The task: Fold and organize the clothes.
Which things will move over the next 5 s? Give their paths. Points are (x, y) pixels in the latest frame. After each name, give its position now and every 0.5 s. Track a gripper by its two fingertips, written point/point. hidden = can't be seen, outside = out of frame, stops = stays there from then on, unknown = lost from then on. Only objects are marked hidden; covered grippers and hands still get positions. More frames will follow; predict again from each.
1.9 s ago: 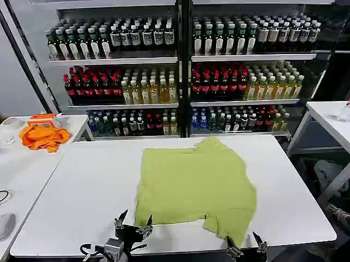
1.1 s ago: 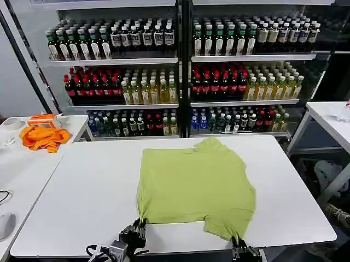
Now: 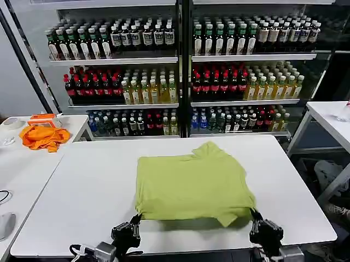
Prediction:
lime green T-shirt: (195, 187) (192, 181) (192, 180) (192, 180) (192, 180) (193, 180) (195, 182) (196, 188) (195, 201) (195, 210) (195, 210)
robot's left gripper: (142, 215)/(142, 216) (145, 206)/(145, 206) (145, 195)/(146, 195) (139, 189)/(157, 195) (134, 193)/(153, 198) (143, 198)/(143, 199) (143, 202)/(144, 202) (142, 213)/(142, 213) (137, 229)/(140, 230) (123, 230)/(144, 237) (121, 205)/(141, 210)
robot's right gripper: (246, 196)/(246, 196) (241, 180)/(241, 180) (236, 176)/(236, 176) (226, 181)/(244, 175) (235, 190)/(254, 185) (244, 198)/(244, 198) (244, 203)/(244, 203) (244, 215)/(244, 215) (239, 235)/(260, 231) (241, 223)/(262, 219) (229, 190)/(248, 186)

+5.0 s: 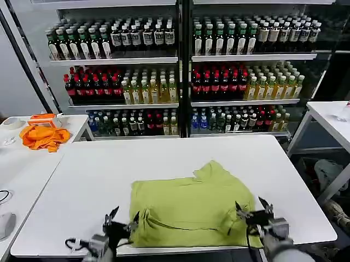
lime green T-shirt: (195, 210) (195, 210) (195, 210) (195, 210) (196, 209) (196, 208) (197, 208) (197, 215) (197, 218) stops
robot's left gripper: (121, 205)/(141, 210) (129, 183)/(146, 186) (138, 179)/(142, 179) (141, 184)/(142, 184) (142, 179)/(143, 179) (142, 174)/(143, 174) (142, 179)/(143, 179) (136, 194)/(154, 198) (133, 198)/(152, 202) (142, 207)/(147, 207) (146, 215)/(146, 215)
robot's right gripper: (229, 190)/(248, 186) (216, 170)/(233, 168) (217, 167)/(217, 167) (215, 169)/(215, 169) (216, 165)/(216, 165) (222, 157)/(222, 157) (231, 166)/(231, 166) (233, 191)/(252, 190) (236, 203)/(256, 202) (239, 209)/(259, 208) (240, 209)/(261, 209)

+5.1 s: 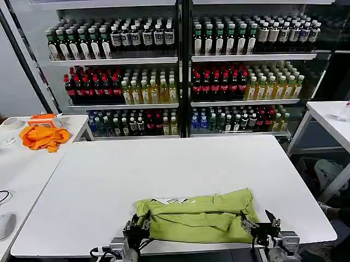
lime green T-shirt: (198, 218) (192, 218) (171, 214) (149, 211) (158, 213) (160, 214) (162, 214) (162, 214) (162, 214) (162, 214) (124, 195)
robot's left gripper: (146, 215)/(146, 215) (134, 210)/(135, 210) (85, 196)/(85, 196) (119, 187)/(119, 187) (155, 200)/(171, 195) (173, 201)/(190, 198) (136, 200)/(154, 197) (130, 206)/(147, 202) (140, 204)/(140, 204) (141, 202)/(142, 202) (110, 179)/(111, 179)
robot's right gripper: (241, 209)/(262, 209) (245, 205)/(266, 205) (247, 202)/(268, 202) (247, 201)/(268, 201) (247, 199)/(268, 199) (246, 198)/(268, 198) (245, 197)/(266, 197) (247, 198)/(268, 198) (246, 200)/(268, 200) (248, 200)/(270, 201) (250, 198)/(272, 198)

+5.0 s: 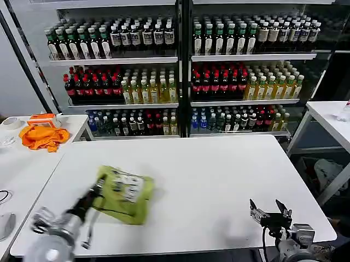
lime green T-shirt: (124, 195) (89, 187) (110, 200) (146, 199) (174, 191) (181, 190) (182, 190) (183, 190) (184, 190) stops
robot's left gripper: (110, 179)/(111, 179) (81, 170)/(82, 170) (130, 191)/(131, 191) (172, 199)/(172, 200) (196, 176)/(213, 186) (183, 171)/(202, 175) (134, 172)/(152, 170) (118, 176)/(137, 173) (113, 178)/(132, 174) (113, 177)/(132, 174) (111, 178)/(132, 177)
robot's right gripper: (250, 198)/(272, 198) (250, 197)/(272, 197) (255, 197)/(277, 198) (256, 196)/(278, 197) (251, 194)/(273, 194) (230, 186)/(249, 186) (212, 179)/(212, 179) (205, 170)/(205, 170) (202, 165)/(202, 165) (200, 160)/(216, 159) (223, 167)/(242, 165)

